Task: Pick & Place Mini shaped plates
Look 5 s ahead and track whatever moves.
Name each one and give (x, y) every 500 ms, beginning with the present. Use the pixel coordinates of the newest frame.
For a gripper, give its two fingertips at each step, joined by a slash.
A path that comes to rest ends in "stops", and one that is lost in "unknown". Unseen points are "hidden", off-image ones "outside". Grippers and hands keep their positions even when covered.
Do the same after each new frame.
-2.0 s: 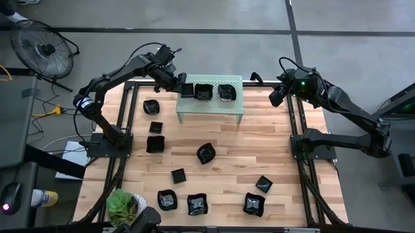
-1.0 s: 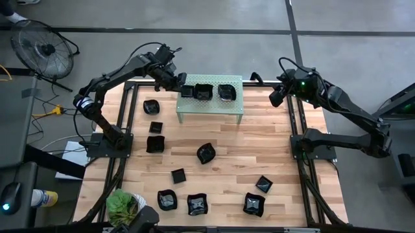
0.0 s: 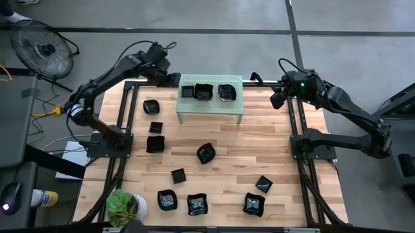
robot's left gripper: (173, 87)/(178, 87) (176, 91)/(180, 94) (178, 107)/(182, 111) (174, 115)/(177, 119) stops
robot's right gripper: (271, 88)/(277, 82) (273, 105)/(278, 100) (284, 123)/(289, 119) (268, 148)/(272, 144) (267, 174)/(269, 169) (270, 183)/(272, 177) (266, 185)/(269, 178) stops

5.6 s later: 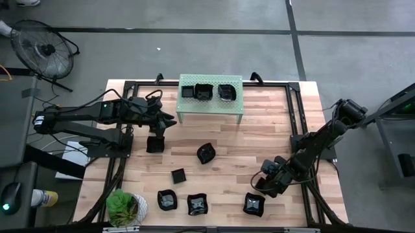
small black square plate: (263, 185) (263, 185) (262, 186) (261, 179) (258, 164) (252, 146) (244, 114) (220, 98) (191, 91) stops
robot's left gripper: (174, 117)/(177, 122) (174, 117)/(177, 122) (174, 117)/(177, 122) (174, 117)/(177, 122) (175, 118)/(178, 122) (177, 116)/(179, 120) (177, 115)/(179, 119) (176, 101)/(179, 106) (183, 91)/(187, 96) (190, 87)/(195, 91) (189, 84)/(195, 89)
robot's right gripper: (265, 182)/(265, 180) (264, 182)/(265, 180) (263, 182)/(263, 182) (262, 177)/(262, 177) (259, 160)/(259, 160) (254, 141)/(254, 141) (247, 110)/(247, 110) (226, 95)/(226, 95) (204, 82)/(204, 82) stops

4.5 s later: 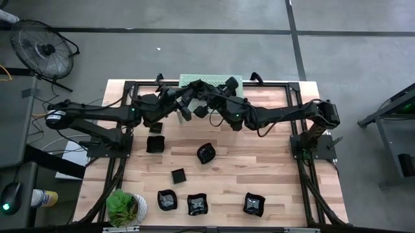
small black square plate: (193, 89) (193, 89) (193, 89) (193, 89) (194, 89) (195, 89) (195, 89) (188, 78) (172, 67) (178, 82) (184, 85)
robot's left gripper: (190, 87)/(195, 91) (189, 84)/(195, 89) (190, 85)/(195, 90) (191, 86)/(194, 89) (192, 87)/(192, 87) (192, 88)/(192, 88) (191, 86)/(191, 86) (182, 78)/(182, 78) (167, 69)/(167, 69) (173, 84)/(173, 84) (178, 87)/(178, 87)
robot's right gripper: (203, 82)/(203, 82) (203, 81)/(203, 81) (201, 82)/(201, 82) (202, 82)/(202, 82) (202, 82)/(202, 82) (197, 87)/(200, 84) (202, 87)/(208, 79) (232, 73)/(240, 65) (257, 81)/(264, 75) (270, 83)/(276, 77) (270, 93)/(276, 87)

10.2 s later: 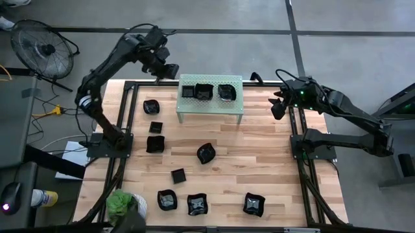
black wavy square dish: (254, 205) (254, 205) (254, 205) (254, 205) (254, 205) (254, 205) (254, 205) (254, 205) (253, 205) (250, 203) (245, 191)
robot's left gripper: (168, 78)/(174, 79) (170, 83)/(175, 87) (173, 104)/(177, 111) (171, 129)/(175, 137) (173, 144)/(176, 151) stops
robot's right gripper: (268, 100)/(273, 94) (270, 114)/(273, 109) (269, 140)/(270, 135) (262, 172)/(263, 166) (265, 198)/(266, 189) (261, 202)/(262, 194) (258, 201)/(258, 194) (257, 199)/(258, 195) (258, 198)/(258, 198) (257, 196)/(257, 196) (257, 188)/(257, 188)

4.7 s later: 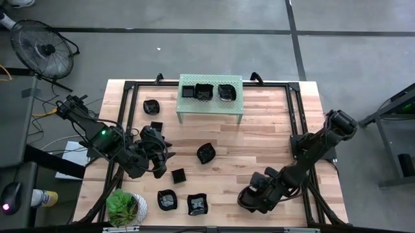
black wavy square dish: (249, 200) (243, 185) (232, 162) (220, 128) (217, 104) (211, 89) (209, 89) (207, 89) stops
robot's left gripper: (172, 145)/(175, 153) (172, 145)/(175, 153) (172, 145)/(176, 152) (177, 137)/(181, 145) (189, 116)/(191, 124) (191, 109)/(192, 116) (178, 112)/(179, 117) (175, 113)/(176, 118) stops
robot's right gripper: (256, 193)/(256, 193) (254, 183)/(254, 183) (242, 161)/(242, 161) (231, 123)/(231, 123) (229, 104)/(229, 104) (222, 91)/(222, 91) (215, 85)/(215, 85) (212, 92)/(212, 92) stops

